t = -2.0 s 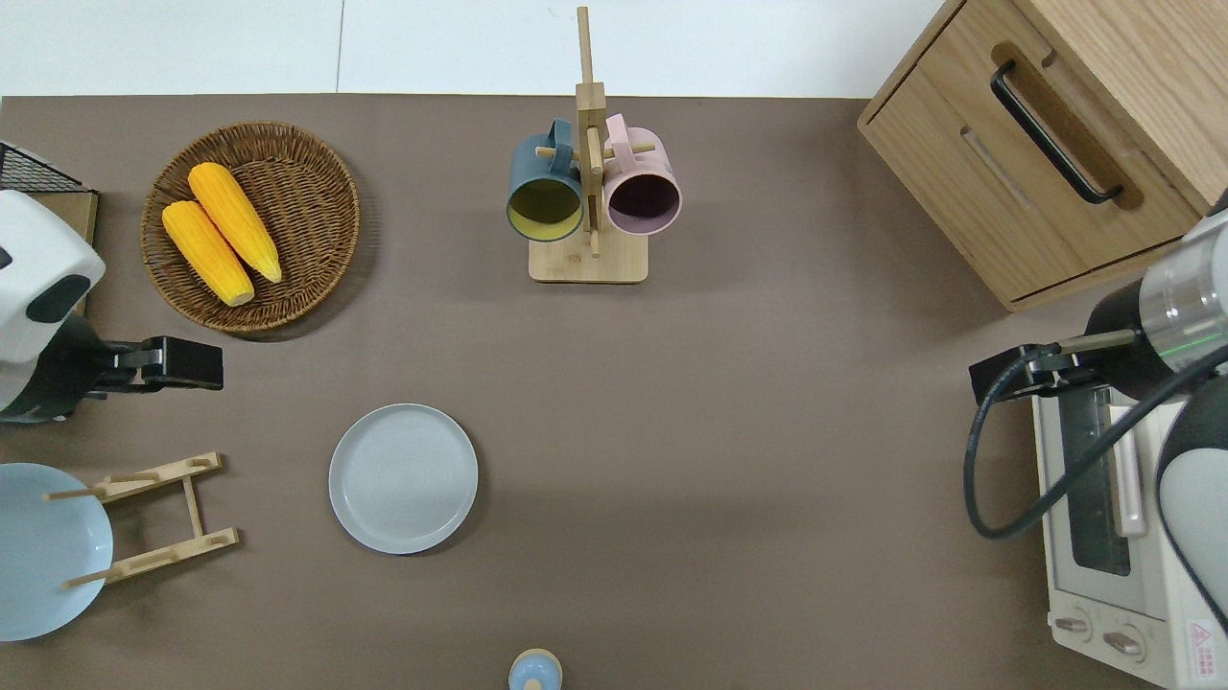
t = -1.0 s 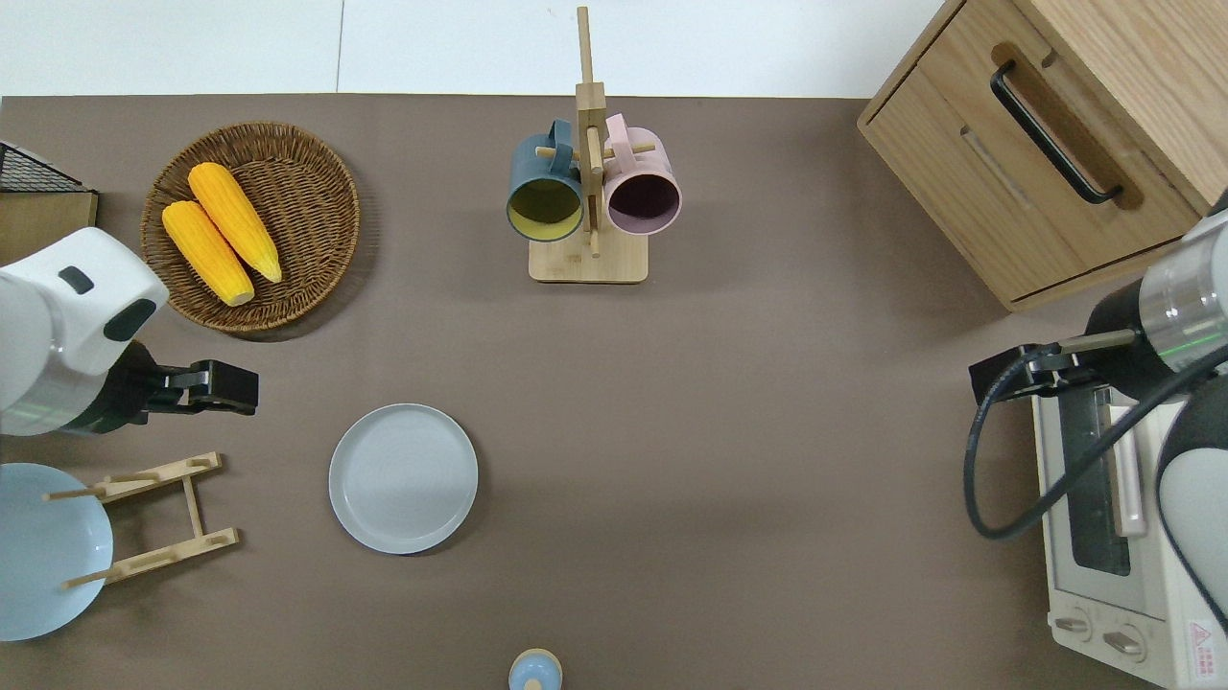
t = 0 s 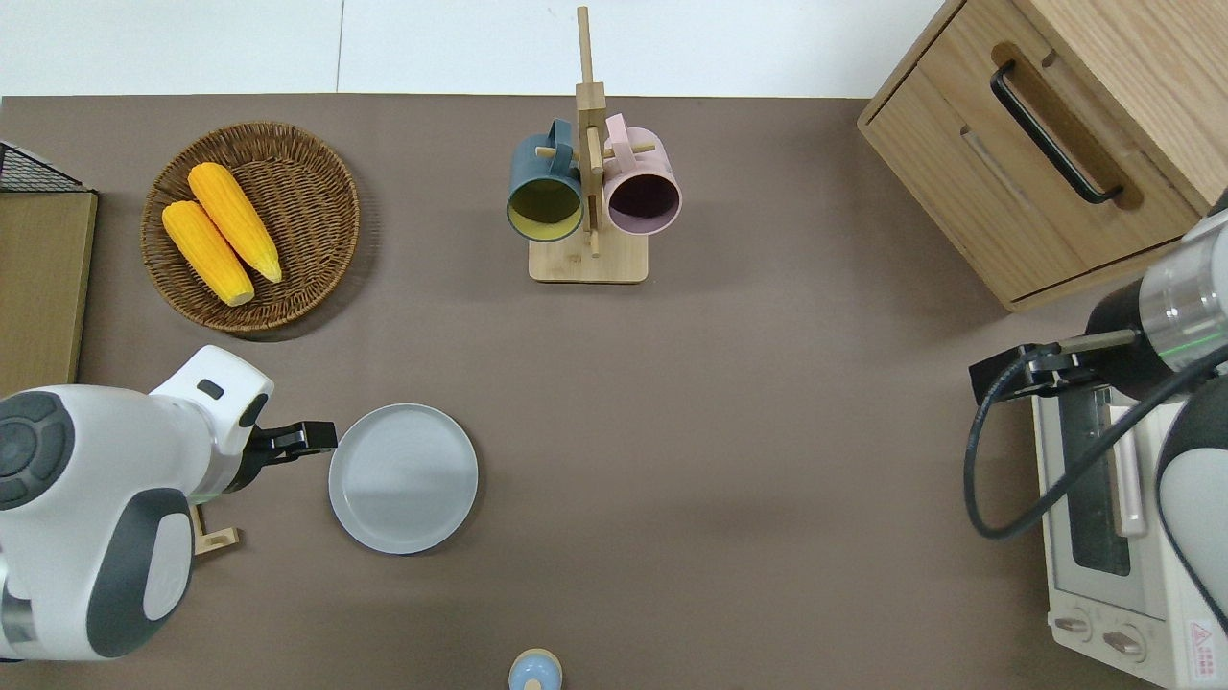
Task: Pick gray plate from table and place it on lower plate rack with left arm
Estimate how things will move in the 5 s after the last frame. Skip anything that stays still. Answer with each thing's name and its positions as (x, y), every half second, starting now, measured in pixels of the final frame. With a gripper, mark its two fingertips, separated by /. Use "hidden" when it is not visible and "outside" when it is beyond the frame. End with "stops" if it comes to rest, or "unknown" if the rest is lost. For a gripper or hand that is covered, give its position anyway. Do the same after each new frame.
gray plate: (403, 479) (403, 479) (403, 479) (404, 478) (407, 473) (407, 470) (400, 454) (351, 466) (281, 488) (169, 524) (78, 543)
robot's left gripper: (324, 444)/(247, 465) (346, 464)/(276, 485) (360, 474)/(292, 495) (362, 481)/(320, 495) (346, 487)/(339, 489) (345, 487)/(342, 488) (332, 475)/(329, 476) (279, 465)/(275, 466) (182, 503)/(178, 504) (51, 535)/(45, 536) outside

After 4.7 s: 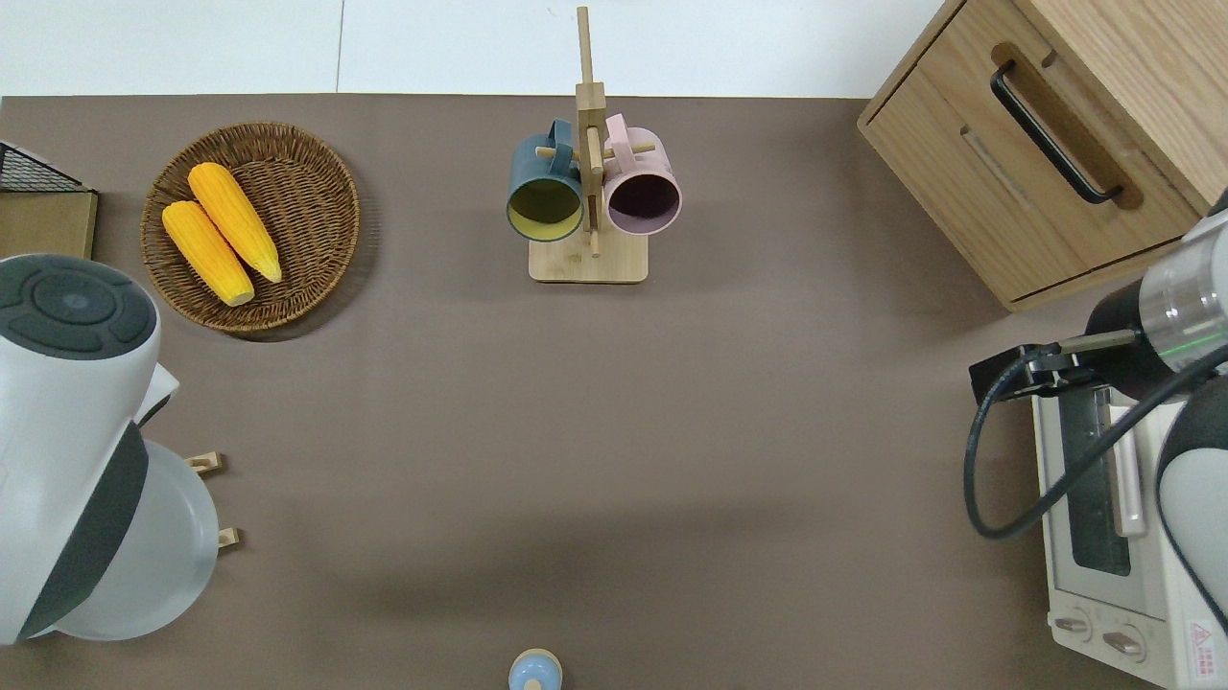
gray plate: (117, 539) (43, 548) hidden hidden (125, 508) (133, 513) stops
robot's left gripper: (0, 543)/outside outside outside outside (33, 521)/(29, 522) (57, 523)/(52, 524) (103, 511)/(20, 525) (114, 496)/outside (178, 469)/(68, 485) (193, 420)/(92, 434) (193, 342)/(91, 348)

